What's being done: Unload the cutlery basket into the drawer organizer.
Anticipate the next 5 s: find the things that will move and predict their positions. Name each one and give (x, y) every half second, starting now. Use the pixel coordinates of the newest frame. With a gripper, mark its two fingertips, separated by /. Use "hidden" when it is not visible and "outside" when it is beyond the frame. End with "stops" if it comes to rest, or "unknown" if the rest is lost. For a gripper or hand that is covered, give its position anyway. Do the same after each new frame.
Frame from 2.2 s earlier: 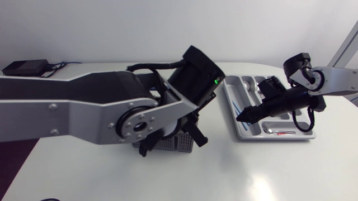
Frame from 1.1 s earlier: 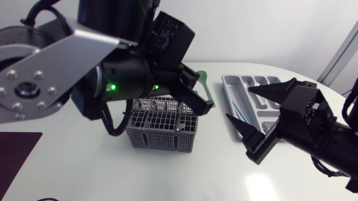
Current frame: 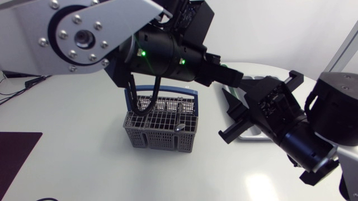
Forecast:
light green spoon: (229, 83) (229, 85) (230, 94) (245, 104) (263, 114) (282, 124) (286, 128) (286, 132) stops
robot's left gripper: (219, 79)/(222, 80) (219, 82)/(222, 83) (213, 73)/(224, 77) (169, 37)/(190, 40) (167, 90)/(181, 104) (167, 112)/(178, 131) (167, 127)/(173, 149) (172, 133)/(179, 157) (172, 121)/(184, 143) (174, 128)/(184, 147) (179, 124)/(187, 140)
robot's right gripper: (222, 90)/(232, 82) (227, 87)/(228, 85) (226, 90)/(227, 89) (242, 115)/(243, 114) (261, 125)/(261, 123) (279, 124)/(279, 123) (283, 129)/(283, 128) (282, 137)/(279, 118) (276, 147)/(277, 122) (261, 151)/(266, 126) (255, 157)/(260, 130)

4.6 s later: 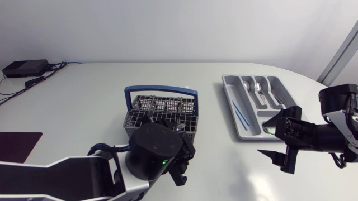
robot's left gripper: (175, 127)/(185, 146) (179, 125)/(187, 140) (178, 125)/(183, 134) (178, 119)/(181, 124) (180, 117)/(183, 124) (176, 105)/(176, 120) (177, 118)/(171, 132) (180, 116)/(171, 127) (182, 118)/(174, 127) (180, 121)/(173, 128) (179, 125)/(174, 129)
robot's right gripper: (257, 153)/(263, 127) (255, 158)/(260, 131) (254, 158)/(260, 131) (254, 159)/(259, 131) (253, 163)/(258, 136) (251, 166)/(255, 138) (249, 166)/(253, 139) (247, 167)/(251, 141) (237, 170)/(241, 143) (223, 165)/(230, 139) (221, 165)/(227, 140)

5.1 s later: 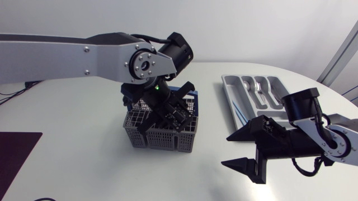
small metal spoon: hidden hidden hidden (176, 122) (178, 120) hidden hidden hidden hidden (212, 99) (225, 94)
gray cutlery basket with blue handle: (161, 121) (161, 121) (161, 119) (159, 117) (162, 114) (164, 113) (162, 114) (162, 115) stops
robot's left gripper: (178, 125)/(174, 129) (175, 124)/(173, 126) (176, 120)/(175, 122) (178, 113)/(176, 114) (184, 101)/(183, 103) (187, 106)/(186, 108) (185, 111)/(184, 113) (194, 111)/(193, 113) (201, 115)/(199, 116) (213, 92)/(212, 94) (220, 83)/(221, 84)
robot's right gripper: (220, 165)/(227, 140) (220, 164)/(226, 139) (217, 159)/(225, 132) (216, 161)/(225, 131) (219, 164)/(228, 133) (218, 165)/(228, 135) (217, 166)/(227, 135) (218, 170)/(226, 139) (218, 172)/(226, 141) (221, 161)/(232, 130) (233, 137)/(252, 111)

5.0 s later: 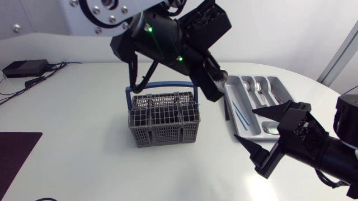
small metal spoon: (225, 94) (229, 95) (234, 94) (232, 94) (231, 94) (231, 96) (226, 108) (237, 116) (259, 121) (276, 124) (280, 128)
robot's left gripper: (220, 83)/(221, 84) (222, 90)/(224, 91) (223, 83)/(224, 84) (221, 87)/(222, 88) (221, 87)/(222, 88) (220, 89)/(221, 90) (216, 85)/(225, 89) (194, 53)/(212, 59) (161, 73)/(181, 88) (140, 86)/(161, 106) (129, 100)/(148, 122)
robot's right gripper: (233, 137)/(252, 111) (226, 115)/(251, 93) (222, 99)/(238, 86) (222, 97)/(230, 90) (223, 97)/(228, 93) (226, 96)/(226, 96) (221, 106)/(221, 106) (231, 117)/(231, 117) (252, 126)/(252, 126) (275, 126)/(275, 126) (279, 135)/(278, 121)

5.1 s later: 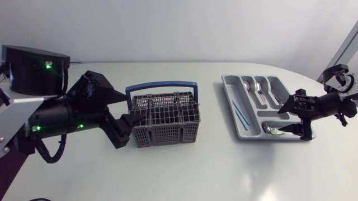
robot's left gripper: (129, 102)/(146, 124) (130, 114)/(136, 121) (136, 116)/(137, 116) (135, 118)/(135, 119) (133, 117)/(133, 118) (131, 115)/(131, 115) (134, 112)/(134, 112) (135, 111)/(135, 111) (117, 97)/(117, 97) (124, 111)/(124, 111) (124, 110)/(124, 111)
robot's right gripper: (277, 132)/(277, 115) (232, 130)/(232, 124) (202, 114)/(202, 113) (194, 118)/(194, 117) (190, 116)/(190, 116) (187, 118)/(187, 118) (189, 116)/(189, 116) (190, 120)/(190, 120) (204, 109)/(204, 109) (197, 120)/(197, 120) (196, 122)/(196, 122)

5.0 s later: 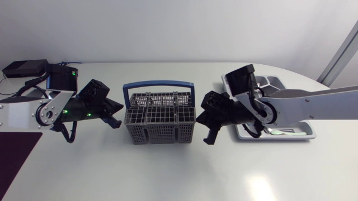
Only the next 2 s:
robot's left gripper: (124, 110)/(124, 111) (107, 103)/(108, 103) (86, 91)/(104, 102) (61, 91)/(88, 100) (50, 96)/(80, 104)
robot's right gripper: (196, 122)/(196, 122) (224, 107)/(224, 107) (247, 101)/(268, 85) (277, 92)/(310, 80) (294, 104)/(333, 96)

